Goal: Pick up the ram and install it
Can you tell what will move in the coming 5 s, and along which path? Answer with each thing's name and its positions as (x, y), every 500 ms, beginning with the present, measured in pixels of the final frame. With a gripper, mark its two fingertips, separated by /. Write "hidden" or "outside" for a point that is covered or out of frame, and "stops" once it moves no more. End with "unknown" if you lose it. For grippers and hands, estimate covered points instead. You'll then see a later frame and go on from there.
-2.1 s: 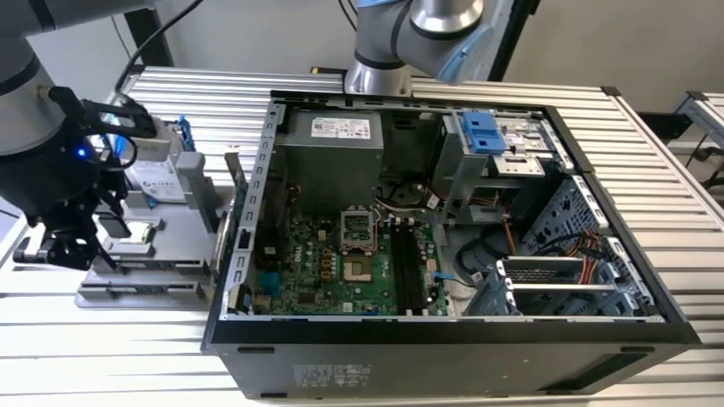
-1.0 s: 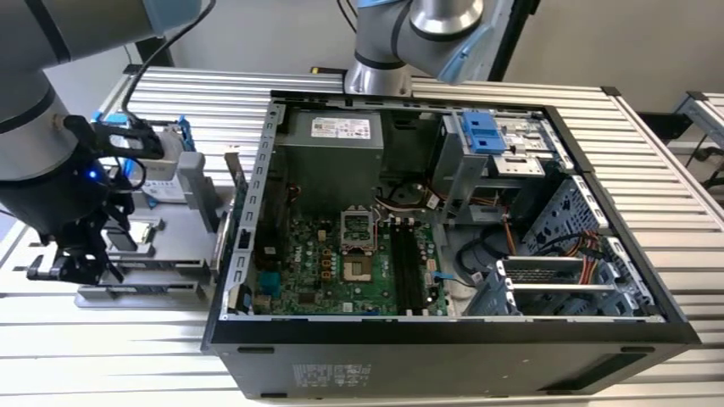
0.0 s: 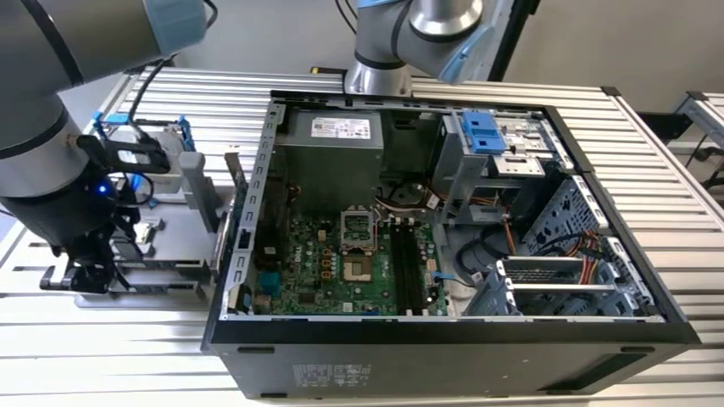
gripper: (134, 237)/(106, 303) (137, 241)/(109, 306) (140, 245)/(113, 310) (143, 248)/(116, 312) (146, 252)/(119, 315) (148, 255)/(122, 318) (148, 255)/(122, 318) (139, 290)/(139, 290) stops

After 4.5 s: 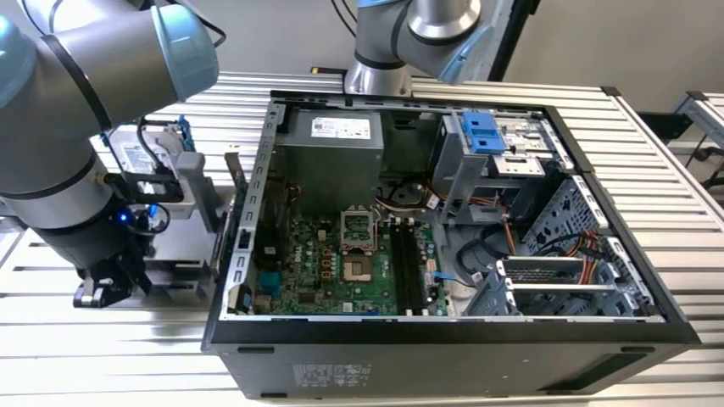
RAM stick: (141, 288) (140, 286) (139, 285) (136, 282) (132, 278) stops
gripper: (139, 291)/(139, 291) (138, 291)/(138, 291) (136, 288)/(136, 288) (133, 285)/(133, 285) (130, 282)/(130, 282) stops

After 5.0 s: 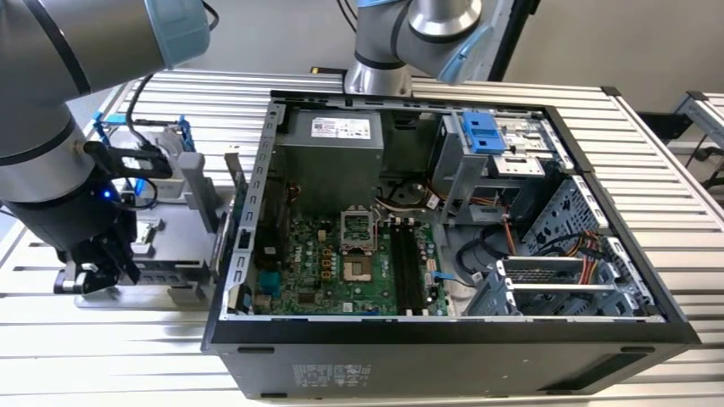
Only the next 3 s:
RAM stick: (129, 275) (125, 271) (122, 267) (118, 263) (114, 257) (108, 250) (100, 240)
gripper: (127, 280)/(127, 280) (126, 279)/(126, 279) (120, 271)/(120, 271) (116, 265)/(116, 265) (113, 261)/(113, 261) (106, 253)/(106, 253) (98, 242)/(98, 242)

